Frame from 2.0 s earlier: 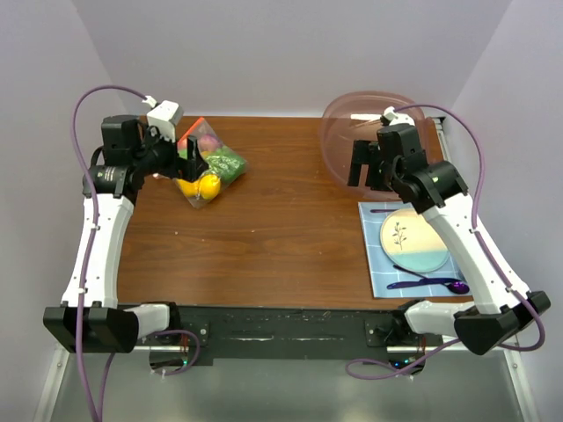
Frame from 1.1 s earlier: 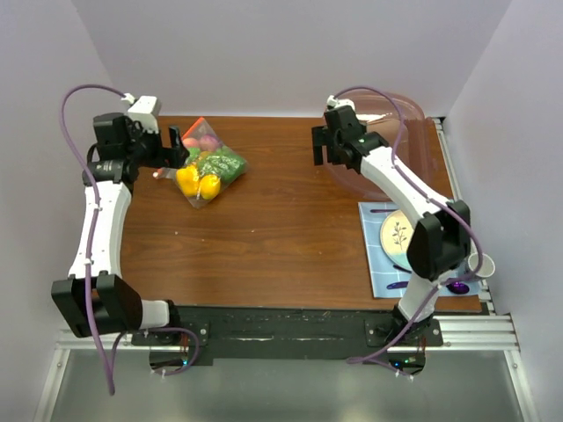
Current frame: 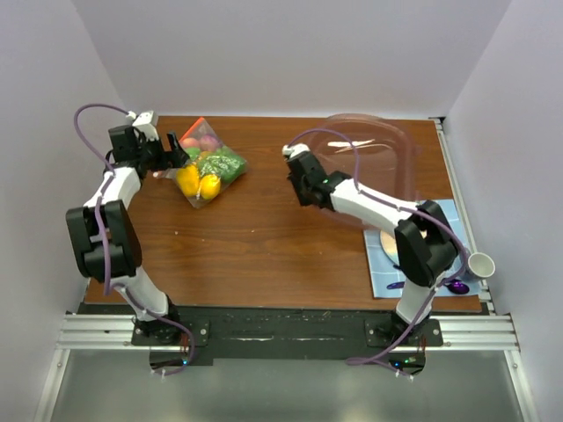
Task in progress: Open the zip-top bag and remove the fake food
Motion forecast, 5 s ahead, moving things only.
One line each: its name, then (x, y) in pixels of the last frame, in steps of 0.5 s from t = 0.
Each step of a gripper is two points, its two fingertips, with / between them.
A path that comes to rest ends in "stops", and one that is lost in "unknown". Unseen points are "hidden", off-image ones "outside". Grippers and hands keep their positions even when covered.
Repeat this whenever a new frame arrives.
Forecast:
clear zip-top bag of fake food: (204, 165) (204, 165) (204, 165) (205, 170) (183, 160) (179, 222) (179, 227) (190, 256) (185, 236) (200, 222) (201, 226)
large transparent pink bowl: (362, 171) (318, 211) (306, 227) (302, 233) (302, 234) (305, 236) (307, 236) (307, 236) (307, 236) (311, 236) (316, 236)
robot's left gripper: (163, 158)/(188, 156) (163, 141)/(186, 136) (170, 141)/(190, 137) (190, 138)/(190, 138) (182, 125)/(182, 125) (181, 185)/(181, 185) (179, 215)/(179, 215) (189, 221)/(189, 221) (192, 220)/(192, 220) (162, 184)/(170, 191) (138, 191)/(142, 194)
robot's right gripper: (303, 196)/(308, 195) (272, 257)/(275, 254) (250, 307)/(266, 284) (252, 290)/(272, 266) (247, 262)/(270, 238) (233, 219)/(257, 192) (205, 240)/(217, 206) (201, 220)/(211, 195) (208, 214)/(208, 214) (220, 219)/(220, 219) (231, 217)/(231, 217)

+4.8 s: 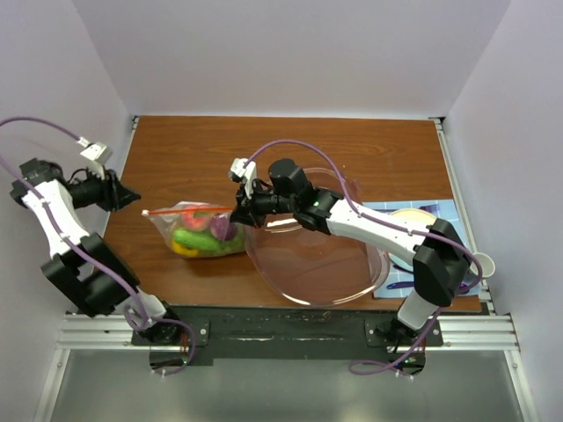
clear zip-top bag of fake food: (199, 229) (205, 219) (210, 202) (210, 186) (207, 183) (207, 184) (208, 191) (209, 196) (212, 203) stops
robot's left gripper: (136, 191)/(141, 194) (152, 190)/(152, 190) (156, 187)/(158, 188) (173, 187)/(184, 207) (155, 170)/(168, 191) (166, 161)/(177, 183) (165, 159)/(175, 178) (166, 163)/(174, 178) (168, 164)/(176, 182) (174, 171)/(174, 172) (154, 156)/(154, 156)
robot's right gripper: (229, 218)/(229, 218) (235, 207)/(235, 207) (234, 184)/(234, 184) (219, 176)/(219, 176) (219, 173)/(219, 173) (218, 175)/(218, 175) (219, 183)/(219, 183) (221, 188)/(221, 188) (218, 194)/(218, 194) (216, 196)/(216, 196) (219, 200)/(219, 200)

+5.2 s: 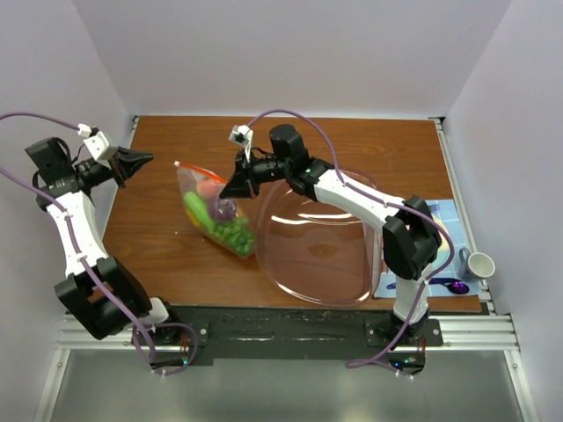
clear zip-top bag of fake food: (216, 209) (214, 212) (214, 213) (214, 213) (215, 215) (215, 215) (213, 213) (199, 222) (198, 234) (200, 232) (201, 226)
robot's left gripper: (152, 155)/(152, 155) (165, 143)/(177, 166) (175, 160)/(183, 177) (168, 142)/(185, 180) (178, 171)/(183, 203) (180, 189)/(179, 200) (174, 193)/(174, 193) (175, 191)/(175, 191) stops
robot's right gripper: (220, 196)/(220, 196) (215, 207)/(215, 207) (212, 214)/(212, 214) (215, 214)/(215, 214) (219, 217)/(219, 217) (221, 216)/(221, 216) (223, 210)/(224, 202) (199, 211)/(201, 190) (181, 212)/(182, 191) (178, 220)/(184, 203) (181, 197)/(181, 197)

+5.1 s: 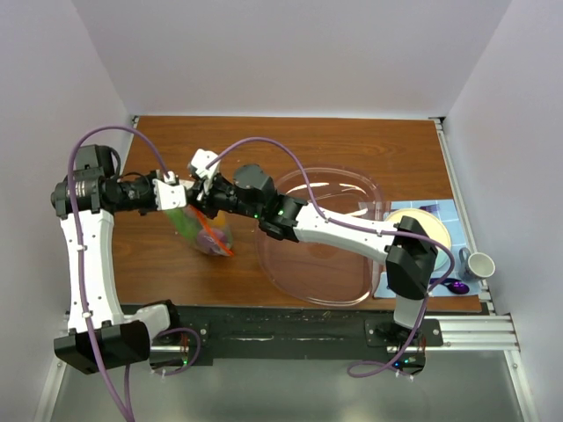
clear zip-top bag of fake food: (201, 225) (210, 219) (219, 212) (222, 210) (222, 205) (218, 210) (221, 210) (224, 208) stops
robot's left gripper: (179, 191)/(179, 191) (150, 143)/(166, 173) (157, 157)/(172, 178) (161, 157)/(174, 177) (170, 166)/(182, 188) (177, 161)/(188, 186) (179, 167)/(188, 186) (186, 173)/(189, 179) (175, 157)/(183, 173) (164, 158)/(177, 178) (175, 161)/(186, 182)
robot's right gripper: (181, 196)/(181, 196) (196, 193)/(196, 193) (206, 185)/(206, 185) (210, 181)/(210, 181) (208, 181)/(208, 181) (204, 185)/(204, 185) (207, 183)/(207, 183) (211, 180)/(211, 180) (214, 177)/(214, 177) stops

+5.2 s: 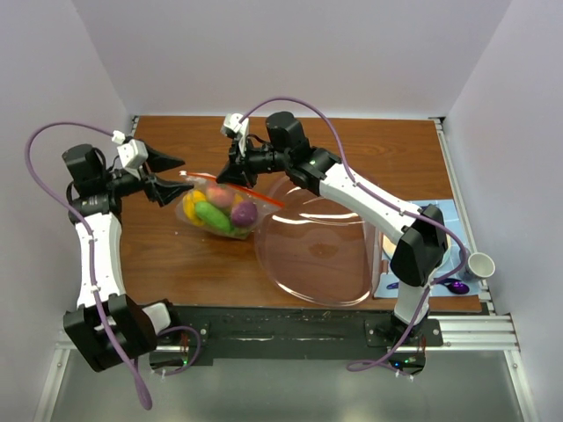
clear zip-top bag of fake food: (225, 206) (225, 205) (226, 206) (225, 204) (226, 205) (226, 206) (226, 207) (220, 206) (217, 211) (216, 216) (220, 217)
robot's left gripper: (184, 162)/(193, 183) (190, 169)/(194, 179) (189, 163)/(191, 169) (184, 156)/(193, 178) (174, 155)/(183, 173) (179, 166)/(187, 182) (188, 171)/(192, 179) (189, 172)/(190, 174) (192, 171)/(193, 173) (193, 173)/(194, 176) (187, 156)/(198, 187)
robot's right gripper: (217, 179)/(217, 179) (217, 178)/(217, 178) (217, 178)/(217, 178) (217, 178)/(217, 178) (217, 179)/(217, 179) (218, 181)/(218, 181) (218, 179)/(218, 179) (218, 178)/(218, 178) (204, 176)/(206, 164) (194, 193)/(195, 183) (199, 189)/(199, 189)

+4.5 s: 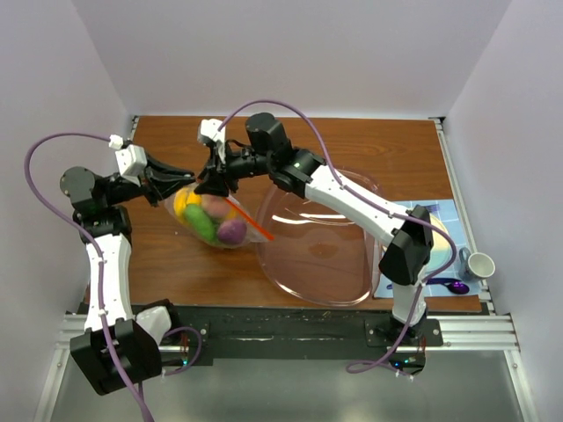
clear zip-top bag of fake food: (216, 216) (220, 217) (221, 211) (215, 207) (215, 201) (216, 203) (218, 210) (221, 214) stops
robot's left gripper: (194, 173)/(194, 176) (187, 156)/(198, 187) (190, 166)/(200, 193) (198, 170)/(206, 195) (204, 185)/(204, 185) (204, 187)/(204, 187) (200, 170)/(207, 196) (201, 178)/(204, 190) (203, 184)/(203, 184) (204, 188)/(204, 188) (204, 188)/(204, 188)
robot's right gripper: (194, 192)/(195, 184) (199, 188)/(199, 188) (200, 183)/(200, 183) (192, 181)/(192, 181) (187, 189)/(188, 179) (193, 182)/(193, 181) (196, 184)/(196, 184) (199, 184)/(199, 184) (198, 182)/(199, 180) (194, 178)/(197, 164) (182, 181)/(184, 170)

